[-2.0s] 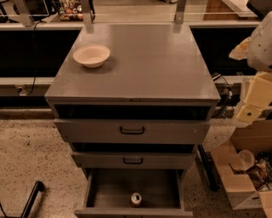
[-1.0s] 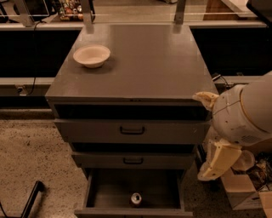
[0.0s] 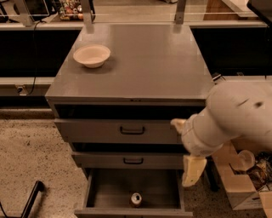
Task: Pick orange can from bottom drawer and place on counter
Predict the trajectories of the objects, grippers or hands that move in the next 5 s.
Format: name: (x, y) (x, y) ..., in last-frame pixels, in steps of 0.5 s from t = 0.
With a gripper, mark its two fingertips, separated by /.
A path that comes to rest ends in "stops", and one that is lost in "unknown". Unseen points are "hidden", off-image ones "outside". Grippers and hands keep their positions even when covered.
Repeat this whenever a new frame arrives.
robot gripper: (171, 122)/(184, 185) (168, 147)/(187, 203) (163, 157)/(186, 210) (153, 160)/(182, 208) (140, 165)/(179, 202) (137, 166)/(177, 197) (132, 168)/(173, 184) (127, 171)/(167, 183) (119, 182)/(159, 186) (118, 193)/(156, 192) (118, 199)/(155, 198)

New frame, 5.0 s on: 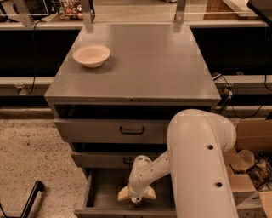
orange can: (136, 200) (136, 200) (136, 200) (136, 200) (139, 195) (144, 187) (149, 179) (152, 169) (156, 159) (157, 164) (158, 164)
robot gripper: (118, 199)/(155, 198) (118, 199)/(153, 201) (117, 199)/(151, 203) (125, 200)/(147, 203) (130, 195)/(148, 197) (135, 187)/(152, 189) (140, 179)/(156, 181) (143, 167)/(161, 170) (147, 156)/(165, 159) (147, 161)/(167, 163) (147, 162)/(169, 163)

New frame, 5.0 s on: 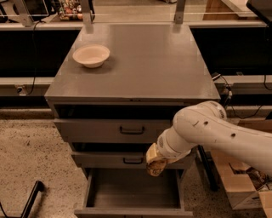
orange can: (158, 164) (161, 135) (164, 110) (167, 90) (167, 88) (165, 72) (163, 56) (161, 57) (159, 54) (156, 54) (151, 54)
robot gripper: (147, 162)/(169, 163) (149, 134)/(173, 133) (152, 108)/(176, 106) (153, 87)/(179, 85) (154, 85)/(179, 83) (152, 67)/(177, 65) (150, 50)/(174, 48) (149, 51)/(172, 49) (147, 48)/(169, 47) (145, 48)/(166, 47) (141, 50)/(160, 47)

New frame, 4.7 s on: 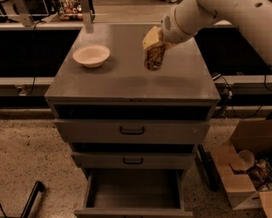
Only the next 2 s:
orange can: (155, 54) (149, 54) (145, 58) (142, 62) (142, 63)
robot gripper: (144, 49)/(165, 47) (139, 51)/(157, 48) (134, 56)/(152, 51) (130, 60)/(150, 51) (124, 61)/(152, 45)

